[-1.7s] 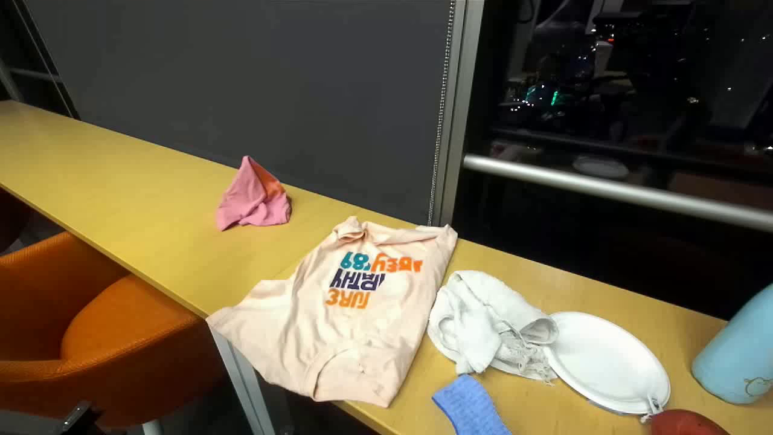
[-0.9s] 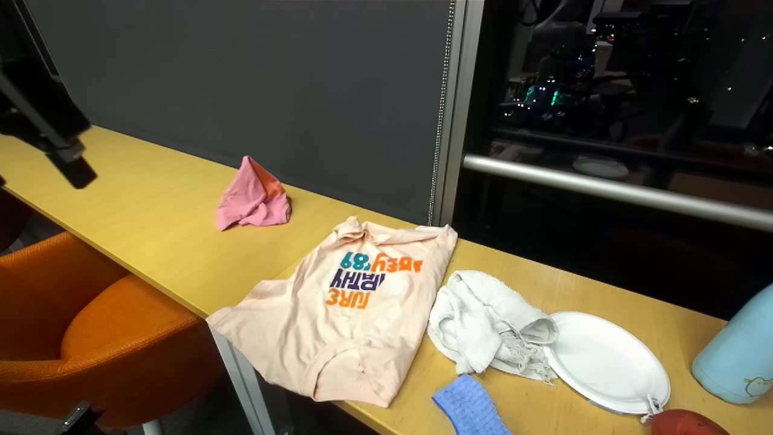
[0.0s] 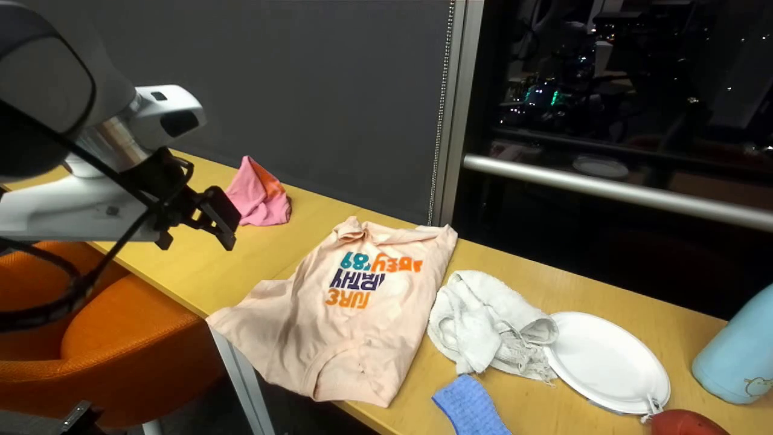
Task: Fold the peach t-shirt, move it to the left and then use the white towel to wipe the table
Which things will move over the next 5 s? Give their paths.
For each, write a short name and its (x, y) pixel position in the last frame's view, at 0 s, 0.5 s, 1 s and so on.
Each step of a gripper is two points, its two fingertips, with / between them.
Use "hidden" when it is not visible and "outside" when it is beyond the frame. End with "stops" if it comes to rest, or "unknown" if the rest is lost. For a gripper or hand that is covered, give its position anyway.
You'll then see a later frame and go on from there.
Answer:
peach t-shirt: (345, 309) (345, 309) (345, 309) (345, 309) (345, 309) (340, 300) (333, 288) (338, 280) (347, 272) (356, 264) (356, 265)
black two-finger gripper: (230, 247)/(164, 247) (238, 278)/(179, 279) (251, 301)/(197, 302) (271, 310)/(223, 309) (292, 319)/(248, 317) (288, 306)/(258, 305) (276, 286)/(263, 287) (296, 267)/(288, 268) (328, 248)/(319, 250) (359, 230)/(351, 232) (340, 279)/(331, 281)

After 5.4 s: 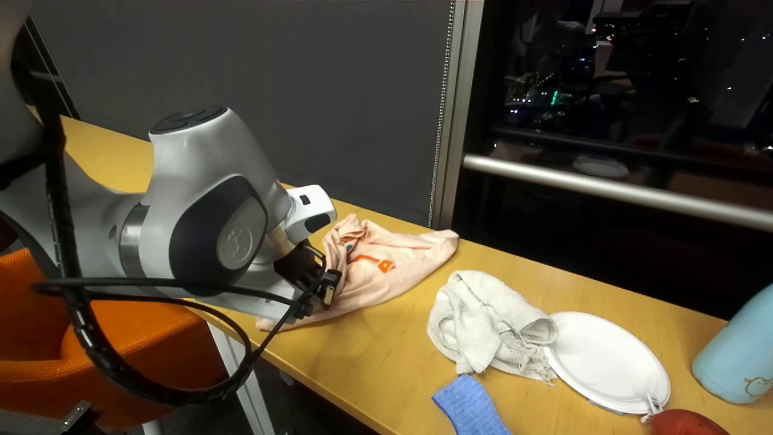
peach t-shirt: (356, 271) (354, 272) (354, 272) (354, 272) (355, 271) (350, 267) (332, 264) (342, 267) (359, 272) stops
black two-finger gripper: (329, 303)/(315, 302) (335, 277)/(291, 283) (307, 287)/(251, 285) (306, 313)/(256, 308) (305, 321)/(271, 315) (276, 299)/(265, 299) (245, 252)/(236, 254) (287, 237)/(278, 240) (342, 251)/(333, 253) (370, 273)/(346, 275) (368, 280)/(323, 279)

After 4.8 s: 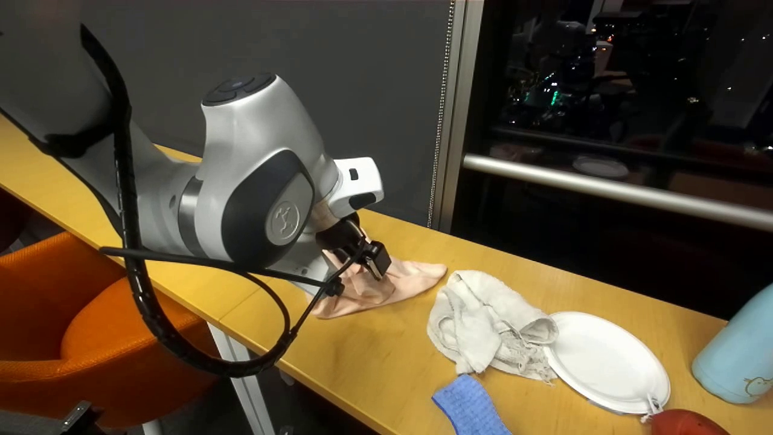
peach t-shirt: (362, 273) (362, 273) (362, 273) (361, 273) (348, 267) (347, 266) (347, 266) (366, 261) (329, 255) (290, 248) (274, 239)
white towel: (488, 325) (488, 325) (488, 325) (488, 325) (488, 325) (488, 325) (488, 325) (488, 325) (488, 325) (450, 329) (443, 321)
black two-finger gripper: (380, 278)/(338, 278) (350, 284)/(300, 281) (335, 300)/(283, 294) (332, 309)/(303, 303) (307, 291)/(298, 291) (319, 267)/(310, 268) (331, 243)/(322, 244) (353, 237)/(345, 238) (321, 216)/(313, 216) (293, 210)/(285, 209) (287, 195)/(279, 194)

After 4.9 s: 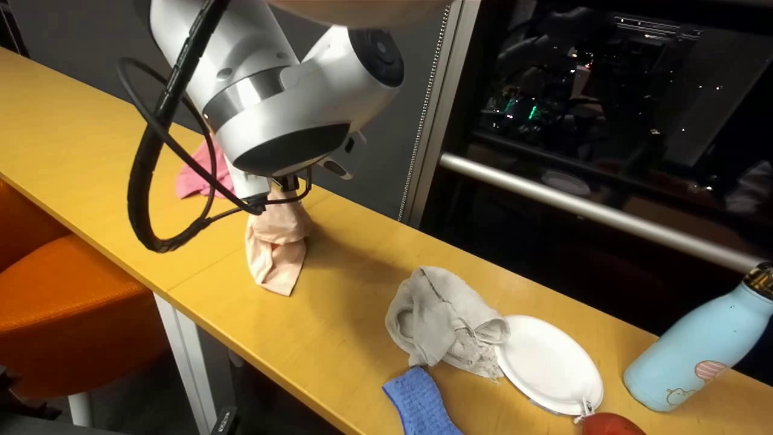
peach t-shirt: (277, 238) (266, 243) (267, 246) (268, 249) (268, 250) (268, 252) (268, 254) (267, 258) (261, 249) (236, 225) (209, 201)
black two-finger gripper: (289, 193)/(280, 192) (283, 200)/(275, 199) (283, 202)/(274, 199) (284, 204)/(274, 200) (289, 220)/(269, 211) (293, 237)/(265, 223) (292, 254)/(260, 236) (282, 269)/(256, 250) (268, 251)/(258, 245) (235, 219)/(224, 213) (201, 192)/(188, 182)

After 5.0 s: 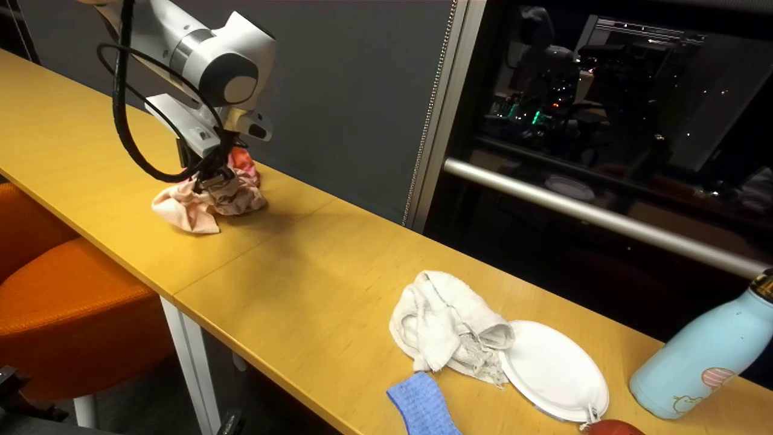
peach t-shirt: (209, 201) (189, 196) stops
white towel: (448, 326) (448, 326) (448, 326) (448, 326) (448, 326) (448, 326) (448, 326) (448, 326) (448, 326) (448, 327) (428, 312)
black two-finger gripper: (201, 192)/(188, 182) (178, 185)/(161, 175) (175, 185)/(147, 169) (231, 170)/(188, 151) (329, 199)/(286, 183) (421, 244)/(379, 227) (467, 340)/(422, 307) (473, 400)/(423, 360) (471, 380)/(427, 347) (456, 358)/(431, 339) (425, 327)/(413, 319)

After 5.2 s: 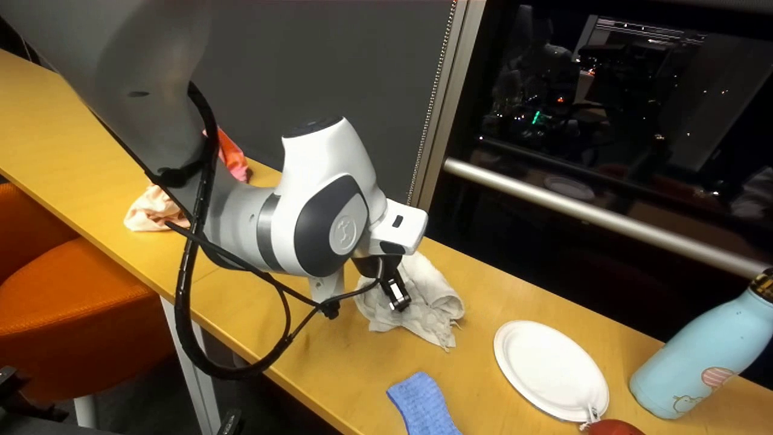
white towel: (408, 296) (349, 258) (280, 232) (256, 239) (248, 256) (295, 299) (359, 326) (401, 303) (406, 265) (378, 232) (338, 210)
black two-finger gripper: (402, 309)/(393, 303) (345, 269)/(336, 264) (283, 227)/(274, 224) (264, 236)/(255, 233) (262, 263)/(252, 260) (308, 309)/(298, 306) (370, 336)/(359, 332) (411, 311)/(401, 307) (418, 272)/(409, 269) (391, 236)/(382, 234) (350, 211)/(342, 209)

